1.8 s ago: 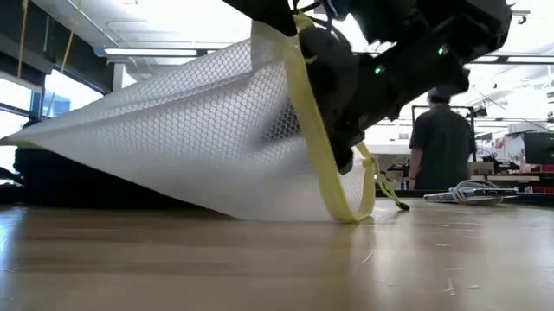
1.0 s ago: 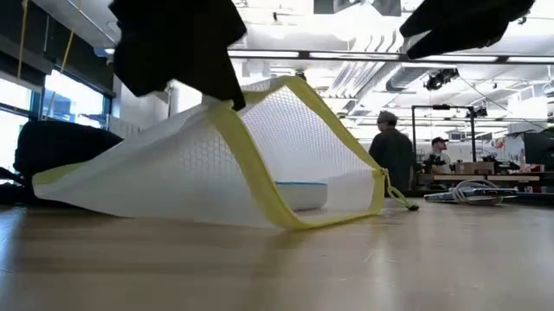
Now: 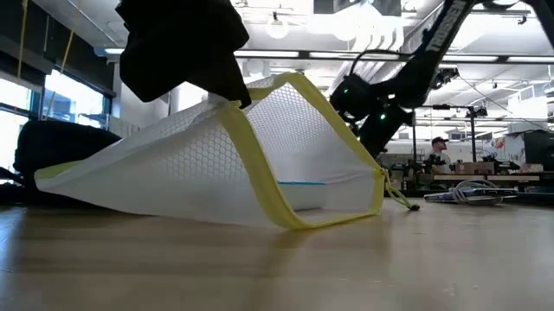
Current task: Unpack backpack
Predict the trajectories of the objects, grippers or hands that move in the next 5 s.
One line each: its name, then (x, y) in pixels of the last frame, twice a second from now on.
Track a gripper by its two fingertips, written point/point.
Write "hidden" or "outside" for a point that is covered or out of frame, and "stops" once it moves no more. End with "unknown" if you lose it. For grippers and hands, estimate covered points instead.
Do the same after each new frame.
white mesh bag with yellow trim: (234, 164) (234, 164) (235, 162) (239, 155) (238, 150) (231, 154) (228, 155) (225, 157) (228, 160) (236, 162) (241, 163)
long purple packet: hidden hidden (394, 126) (402, 84) (293, 142) (256, 164) (246, 170) (229, 176) hidden hidden hidden
robot's left gripper: (247, 86)/(247, 86) (247, 85)/(247, 85) (247, 85)/(247, 85) (270, 60)/(270, 60) (283, 45)/(283, 45) (283, 45)/(283, 45) (282, 46)/(282, 46) (281, 48)/(281, 48) (272, 58)/(272, 58) (267, 78)/(267, 78) (278, 81)/(278, 81)
robot's right gripper: (321, 191)/(340, 194) (333, 199)/(335, 199) (406, 152)/(406, 152) (456, 113)/(456, 113) (299, 144)/(299, 144) (281, 144)/(290, 159) (296, 146)/(307, 160) (254, 154)/(260, 164) (369, 105)/(357, 119) (350, 106)/(351, 105) (314, 171)/(317, 172)

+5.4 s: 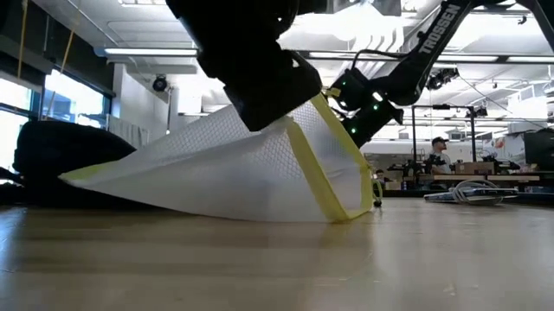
white mesh bag with yellow trim: (242, 168) (244, 166) (244, 166) (244, 166) (244, 164) (247, 159) (235, 157) (227, 156) (231, 161) (235, 166) (235, 168)
small black item: hidden hidden hidden hidden (357, 140) (396, 127) hidden hidden hidden hidden hidden
robot's left gripper: (278, 102)/(278, 102) (284, 98)/(284, 98) (286, 98)/(286, 98) (287, 97)/(287, 97) (285, 87)/(285, 87) (295, 70)/(295, 70) (300, 46)/(300, 46) (298, 42)/(298, 42) (299, 42)/(299, 42) (304, 68)/(304, 68) (300, 79)/(300, 79)
robot's right gripper: (308, 176)/(312, 175) (298, 179)/(310, 179) (298, 189)/(307, 187) (308, 197)/(312, 195) (352, 142)/(352, 144) (379, 122)/(370, 131) (269, 169)/(271, 171) (239, 145)/(250, 148) (284, 158)/(283, 153) (409, 127)/(374, 121) (347, 122)/(352, 118)

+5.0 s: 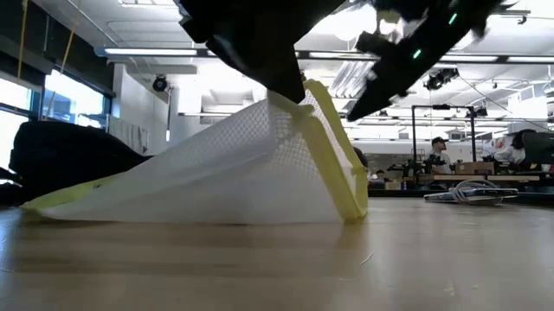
white mesh bag with yellow trim: (235, 168) (238, 169) (239, 169) (242, 169) (242, 169) (242, 169) (242, 166) (249, 152) (244, 161) (244, 163) (234, 174)
small pale gray item: hidden hidden hidden hidden hidden hidden (409, 107) (364, 113) hidden hidden hidden
robot's left gripper: (300, 79)/(300, 79) (299, 80)/(299, 80) (303, 87)/(303, 87) (304, 88)/(304, 88) (307, 88)/(307, 88) (307, 88)/(307, 88) (308, 75)/(308, 75) (319, 54)/(319, 54) (329, 48)/(329, 48) (322, 53)/(322, 53) (282, 122)/(282, 122)
robot's right gripper: (347, 122)/(352, 118) (287, 169)/(297, 171) (253, 173)/(267, 172) (257, 181)/(271, 180) (266, 188)/(275, 186) (289, 164)/(294, 162) (415, 110)/(401, 119) (362, 117)/(351, 126) (257, 160)/(252, 166) (293, 124)/(281, 135) (419, 57)/(389, 75)

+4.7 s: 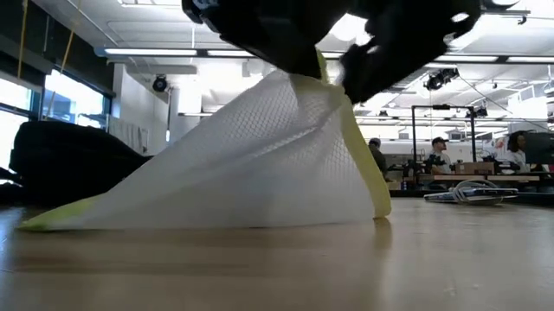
white mesh bag with yellow trim: (244, 162) (227, 181) (227, 160) (225, 157) (224, 156) (225, 156) (227, 155) (233, 155) stops
flat white carton with red print: hidden hidden hidden hidden hidden hidden (408, 201) (433, 202) (430, 202) (437, 193) (452, 152)
robot's left gripper: (316, 63)/(316, 63) (260, 136)/(260, 136) (239, 95)/(239, 95) (223, 93)/(223, 93) (226, 93)/(226, 93) (229, 94)/(229, 94) (249, 75)/(249, 75) (265, 61)/(265, 61) (264, 54)/(264, 54) (266, 51)/(266, 51) (281, 42)/(281, 42)
robot's right gripper: (360, 102)/(334, 114) (362, 73)/(363, 84) (298, 101)/(303, 110) (267, 173)/(272, 174) (271, 196)/(271, 196) (337, 193)/(337, 193) (395, 155)/(395, 155) (429, 171)/(432, 172) (427, 208)/(435, 203) (438, 216)/(438, 209) (462, 138)/(439, 162)

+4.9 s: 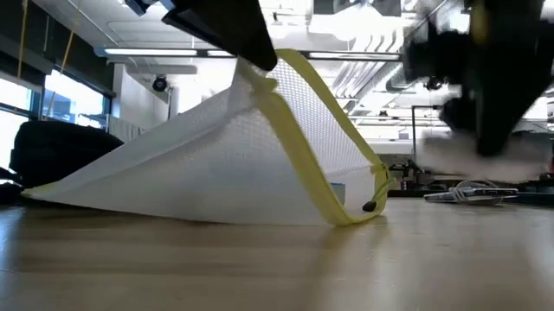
white mesh bag with yellow trim: (235, 154) (240, 147) (218, 149) (220, 148) stops
flat white carton with red print: (483, 158) (327, 128) (238, 171) (269, 185) (299, 200) (255, 192) (255, 187) (313, 207) (299, 206) (134, 181) (132, 189)
robot's left gripper: (274, 46)/(274, 46) (296, 21)/(296, 21) (283, 13)/(283, 13) (284, 6)/(284, 6) (283, 9)/(283, 9) (287, 14)/(287, 14) (287, 13)/(287, 13) (287, 12)/(287, 12) (288, 12)/(288, 12) (292, 16)/(292, 16) (292, 13)/(292, 13)
robot's right gripper: (481, 163)/(462, 173) (310, 119)/(304, 145) (233, 121)/(238, 147) (318, 105)/(303, 109) (402, 197)/(385, 185) (272, 129)/(274, 141) (287, 122)/(283, 127) (373, 214)/(365, 207) (359, 215)/(353, 212) (216, 157)/(222, 167) (238, 150)/(241, 158)

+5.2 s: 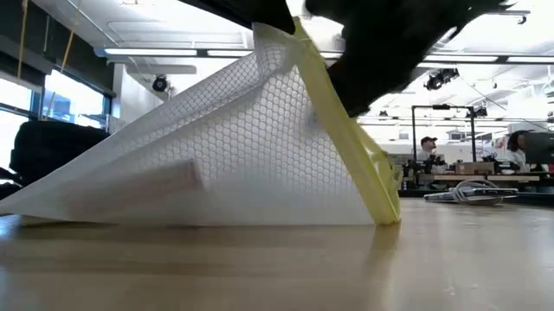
flat white carton with red print: (134, 192) (130, 195) (105, 198) (102, 197) (104, 195) (104, 195) (104, 195) (104, 194) (105, 195) stops
robot's left gripper: (292, 13)/(292, 13) (282, 27)/(282, 27) (255, 49)/(255, 49) (259, 40)/(259, 40) (262, 37)/(262, 37) (263, 36)/(263, 36) (263, 35)/(263, 35) (264, 34)/(264, 34) (270, 30)/(270, 30) (272, 23)/(272, 23) (269, 27)/(269, 27)
robot's right gripper: (324, 118)/(316, 126) (397, 45)/(392, 45) (312, 120)/(315, 122) (294, 151)/(306, 155) (282, 178)/(303, 181) (304, 200)/(322, 197) (304, 183)/(314, 179) (307, 189)/(308, 189) (345, 177)/(345, 177) (406, 150)/(406, 150) (395, 189)/(396, 193)

